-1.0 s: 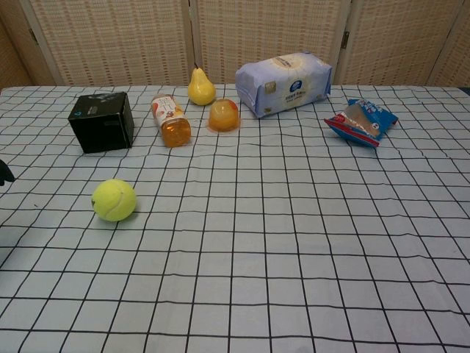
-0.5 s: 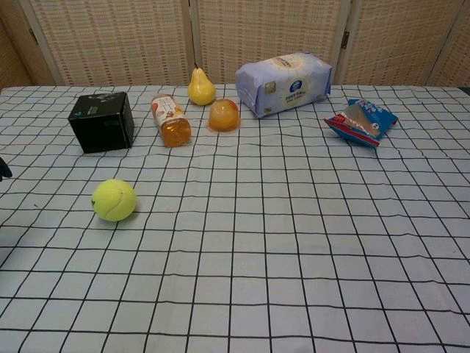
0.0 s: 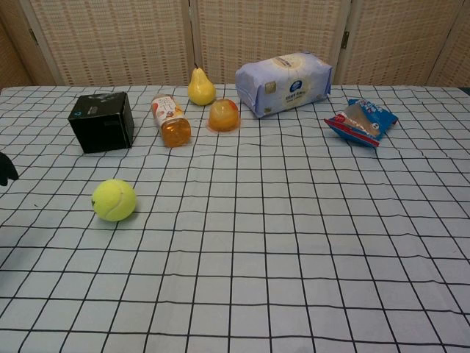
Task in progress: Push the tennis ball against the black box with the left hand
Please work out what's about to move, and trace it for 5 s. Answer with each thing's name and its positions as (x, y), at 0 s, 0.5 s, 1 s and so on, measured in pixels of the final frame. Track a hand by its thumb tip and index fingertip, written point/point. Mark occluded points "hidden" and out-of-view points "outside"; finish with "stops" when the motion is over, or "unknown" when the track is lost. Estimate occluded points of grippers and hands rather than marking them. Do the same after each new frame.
yellow tennis ball: (114, 200) (114, 200) (114, 200) (114, 200) (114, 200) (114, 200) (113, 196) (110, 187) (107, 176) (105, 169) (96, 163)
left hand: outside (22, 254)/(4, 245) (83, 255)/(79, 257) (103, 264)/(105, 263) (116, 260)/(117, 259) (113, 251)/(115, 250) (109, 246)/(111, 244) (107, 232)/(107, 230) (101, 218)/(101, 217) (102, 207)/(101, 207) (99, 201)/(98, 201)

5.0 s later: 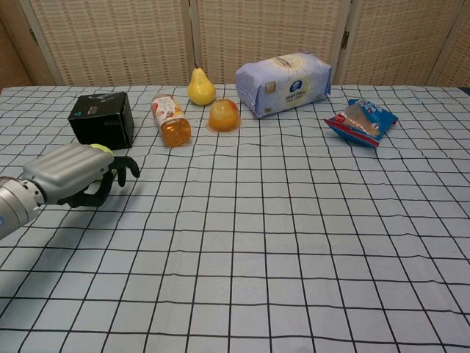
yellow tennis ball: (96, 163) (91, 162) (96, 155) (97, 150) (93, 146) (93, 144) (93, 141) (98, 135) (103, 132) stops
left hand: (99, 201)/(98, 201) (91, 193)/(90, 193) (84, 189)/(82, 189) (94, 186)/(91, 188) (100, 180)/(92, 189) (104, 168)/(106, 163) (106, 165)/(112, 152) (108, 170)/(116, 147) (107, 174)/(117, 147) (102, 176)/(110, 149) (90, 174)/(101, 158)

